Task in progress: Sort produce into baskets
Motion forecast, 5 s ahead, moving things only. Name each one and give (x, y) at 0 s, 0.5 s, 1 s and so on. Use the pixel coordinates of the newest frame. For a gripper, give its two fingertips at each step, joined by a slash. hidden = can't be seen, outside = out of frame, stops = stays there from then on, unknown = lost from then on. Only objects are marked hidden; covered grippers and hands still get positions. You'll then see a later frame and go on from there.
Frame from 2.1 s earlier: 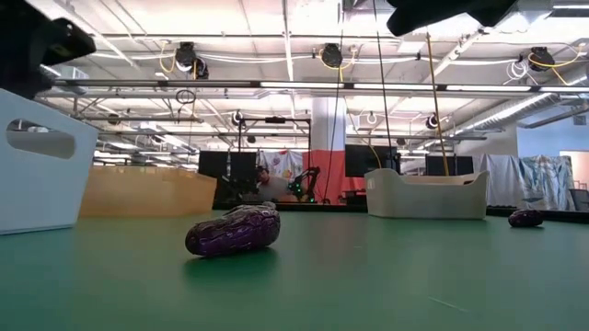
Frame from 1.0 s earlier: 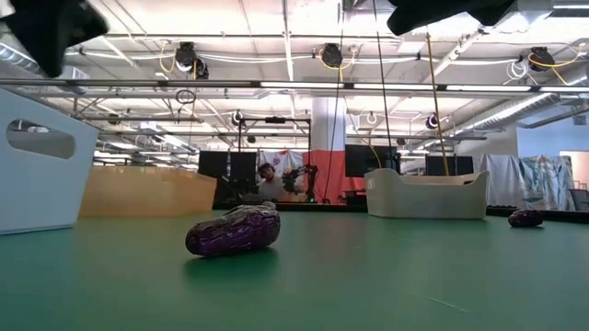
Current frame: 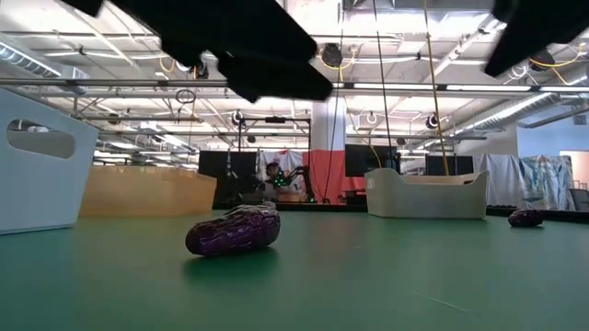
purple eggplant: (233, 231) (233, 231) (230, 231) (223, 231) (218, 228) (215, 227) (215, 228) (215, 229) (208, 229) (194, 228) (194, 229)
robot's left gripper: (330, 90)/(311, 52) (295, 151)/(286, 112) (275, 196)/(274, 173) (262, 231)/(262, 225) (248, 233)/(241, 231) (243, 49)/(231, 13) (215, 197)/(190, 189) (209, 246)/(181, 253) (176, 217)/(162, 213) (185, 33)/(182, 29) (166, 205)/(121, 202)
robot's right gripper: (502, 47)/(487, 72) outside/(581, 67) (587, 29)/(558, 58) outside/(558, 54) (587, 23)/(556, 54) (579, 25)/(550, 55) (570, 27)/(543, 56) (569, 26)/(543, 56) (569, 26)/(543, 56) (564, 27)/(539, 57) (561, 25)/(537, 55)

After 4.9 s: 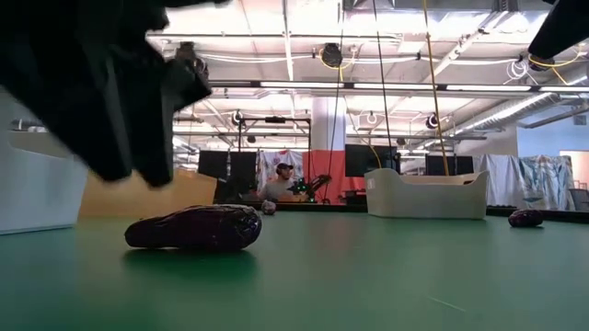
purple eggplant: (194, 228) (191, 235) (195, 236) (144, 106) hidden hidden hidden hidden hidden hidden hidden
robot's left gripper: (167, 182)/(128, 174) (171, 251)/(121, 263) (162, 259)/(140, 265) (124, 130)/(114, 124) (1, 61)/outside outside (102, 11)/outside outside (490, 42)/(502, 21) outside outside
robot's right gripper: (561, 25)/(537, 55) (561, 25)/(536, 56) (561, 25)/(536, 56) (560, 24)/(536, 55) (546, 22)/(524, 51) (548, 22)/(526, 52) (548, 11)/(525, 45) (574, 36)/(527, 52) (580, 53)/(568, 53) outside outside

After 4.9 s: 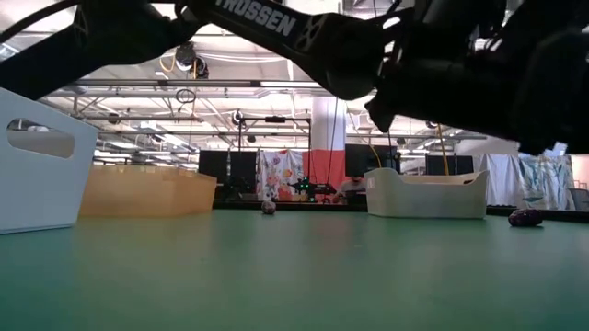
purple eggplant: hidden hidden hidden hidden hidden hidden hidden hidden (191, 33) (90, 90) (16, 132)
robot's left gripper: outside outside outside outside outside outside (503, 57)/(501, 53) (290, 12)/(286, 7) outside outside outside
robot's right gripper: outside outside outside outside outside outside outside outside outside outside (535, 130)/(535, 130)

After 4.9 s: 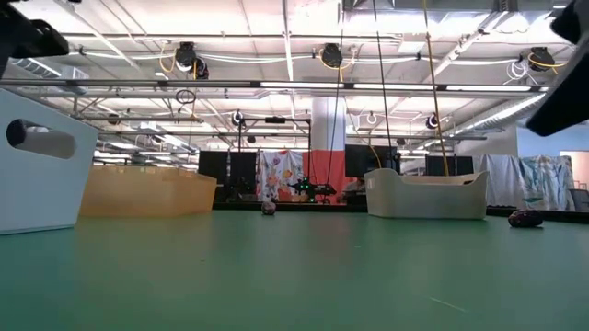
purple eggplant: (526, 218) (526, 218) (526, 218) (526, 218) (526, 218) hidden hidden (526, 218) (513, 169) (421, 100) (307, 47)
robot's left gripper: outside (115, 62)/(99, 42) (377, 54)/(385, 43) (489, 156)/(505, 150) (508, 197)/(549, 191) (510, 228)/(557, 231) (510, 238)/(554, 245) (515, 247)/(535, 250) (516, 230)/(524, 231) (435, 90)/(437, 87) (212, 24)/(208, 19)
robot's right gripper: (542, 130)/(542, 130) (536, 133)/(536, 133) outside outside outside outside outside outside outside outside outside

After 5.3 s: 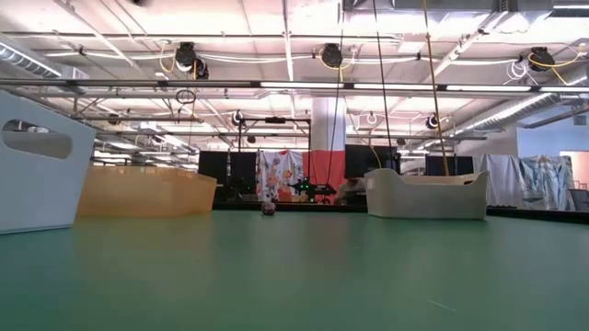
robot's left gripper: outside outside outside (81, 47)/(52, 30) (275, 108)/(280, 105) (261, 183)/(272, 178) (266, 208)/(278, 204) (270, 213)/(281, 211) (292, 164)/(294, 167) (290, 181)/(288, 184) (287, 194)/(284, 199)
robot's right gripper: outside outside (567, 156)/(567, 156) (560, 156)/(560, 156) (544, 157)/(544, 157) (552, 156)/(552, 156) (579, 152)/(579, 152) stops

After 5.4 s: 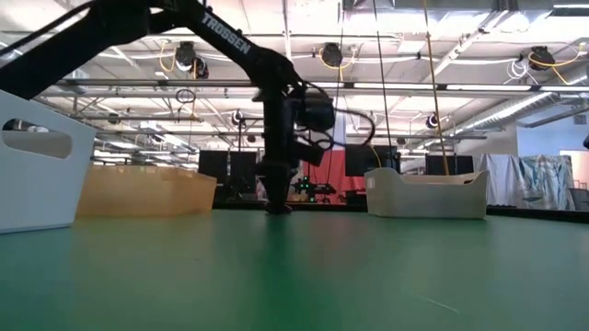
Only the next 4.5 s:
purple eggplant: (278, 208) (282, 209) (264, 147) (158, 41) hidden hidden hidden hidden hidden hidden
robot's left gripper: (281, 208)/(277, 213) (280, 208)/(278, 211) (264, 154)/(265, 151) (184, 48)/(181, 40) outside outside (32, 122)/outside (159, 55)/(129, 46) (252, 28)/(242, 21) (205, 28)/(198, 17)
robot's right gripper: outside outside outside (584, 150)/(584, 150) (471, 146)/(471, 146) (369, 125)/(369, 125) (347, 133)/(347, 133) (335, 103)/(335, 103) (361, 33)/(361, 33) (404, 58)/(404, 58)

